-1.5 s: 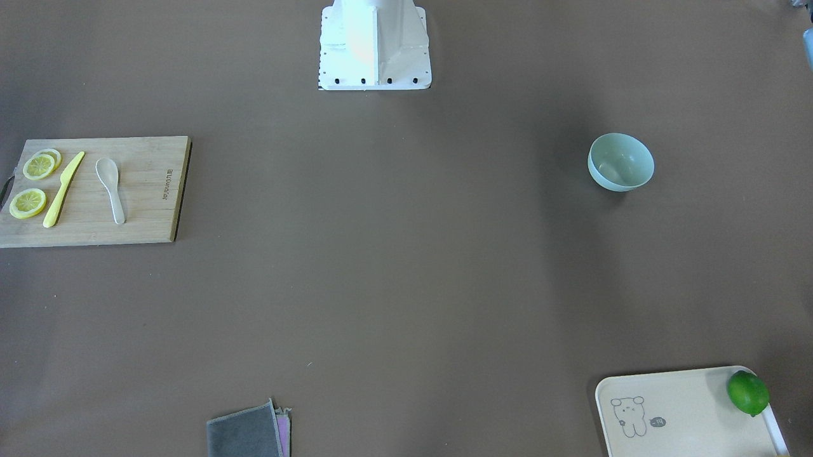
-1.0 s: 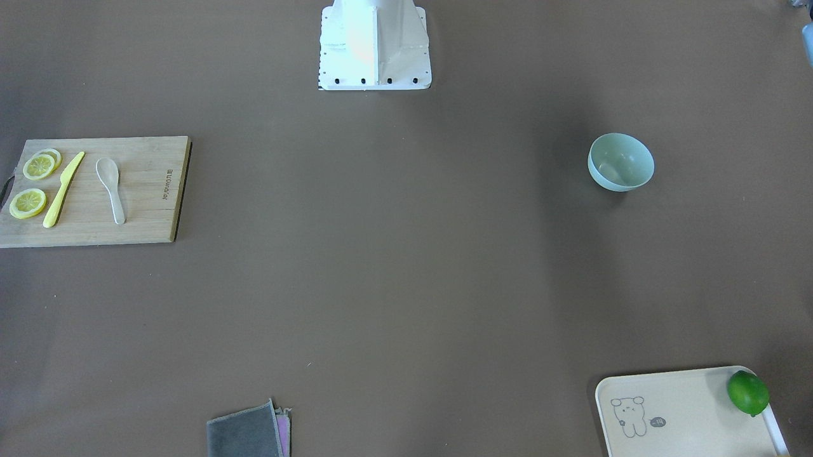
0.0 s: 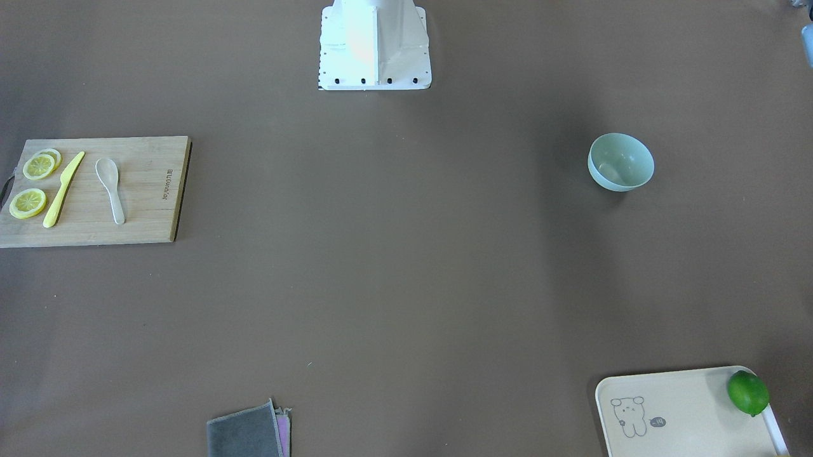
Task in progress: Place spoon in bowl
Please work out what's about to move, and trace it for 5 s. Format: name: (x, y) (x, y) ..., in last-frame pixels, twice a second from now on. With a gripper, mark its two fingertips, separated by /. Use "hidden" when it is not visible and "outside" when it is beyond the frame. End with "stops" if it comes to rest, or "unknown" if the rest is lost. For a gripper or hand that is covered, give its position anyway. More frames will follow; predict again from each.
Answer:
pale green bowl: (621, 163) (621, 163) (621, 163) (621, 163) (621, 163) (621, 163) (619, 159) (615, 155) (605, 155) (564, 165) (465, 185)
robot's left gripper: outside outside outside/(806, 198) (785, 211)/(742, 204) (711, 184)/(675, 177) (676, 169)/(642, 158) (660, 168)/(635, 159) (646, 168)/(634, 164) (632, 164)/(631, 163) (590, 178)/(588, 178) (484, 204)/(482, 204)

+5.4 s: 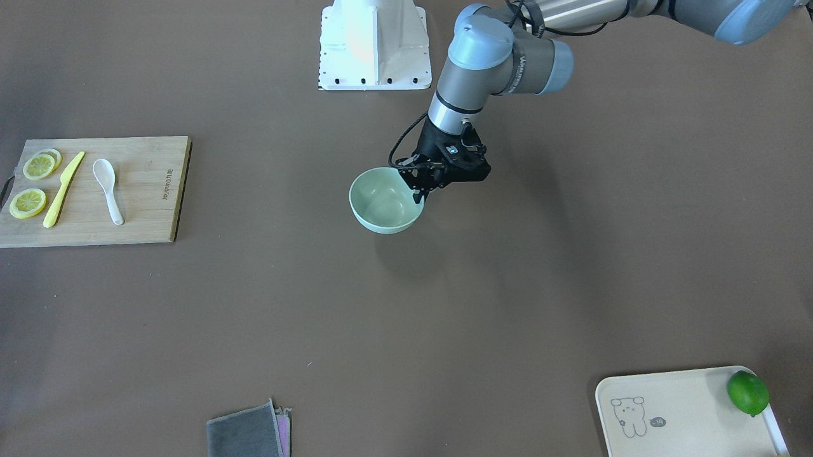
robot's left gripper: (421, 200)/(419, 200) (405, 199)/(403, 199) (422, 199)/(395, 200) (474, 192)/(428, 189) (536, 186)/(489, 180) (544, 186)/(496, 180) stops
robot's right gripper: outside outside outside outside (45, 171)/outside (102, 179)/(52, 197) (125, 196)/(78, 213) (136, 201)/(95, 215) (130, 204)/(103, 213) (122, 207)/(114, 210) (140, 203)/(132, 206)

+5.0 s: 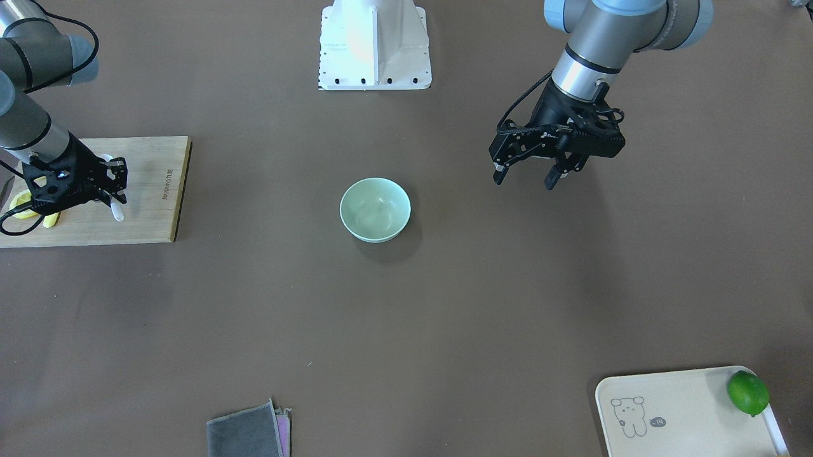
white soup spoon: (110, 184) (208, 190) (270, 197) (309, 207) (349, 216) (368, 221) (371, 222) stops
robot's left gripper: (547, 187)/(500, 181) (589, 194)/(541, 188) (664, 206)/(616, 197) (706, 217)/(658, 213) (727, 225)/(678, 223) (734, 235)/(685, 234) (733, 234)/(684, 232) (730, 231)/(682, 227) (741, 225)/(691, 219) (767, 211)/(719, 208) outside
robot's right gripper: (138, 202)/(129, 205) (213, 213)/(204, 215) (301, 212)/(291, 213) (359, 240)/(349, 240) (372, 244)/(363, 245) (381, 235)/(372, 236) (389, 226)/(374, 228) (384, 229)/(337, 233) (188, 239)/(130, 246) outside outside

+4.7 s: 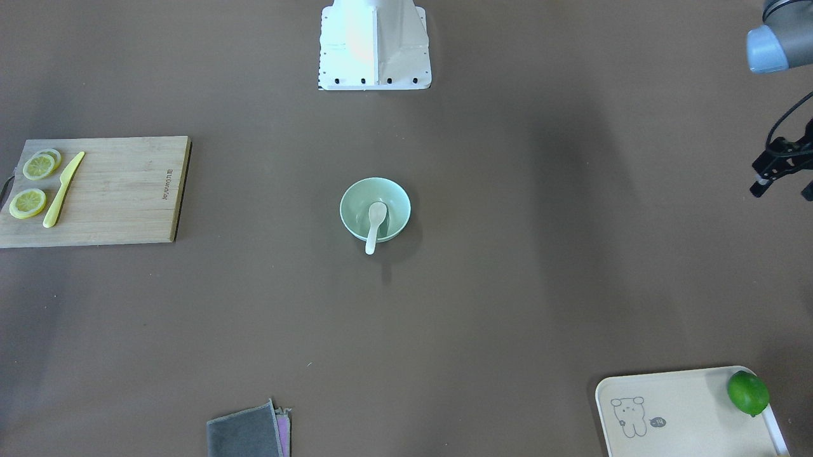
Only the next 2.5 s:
robot's left gripper: (801, 200)/(753, 196) outside outside outside outside outside

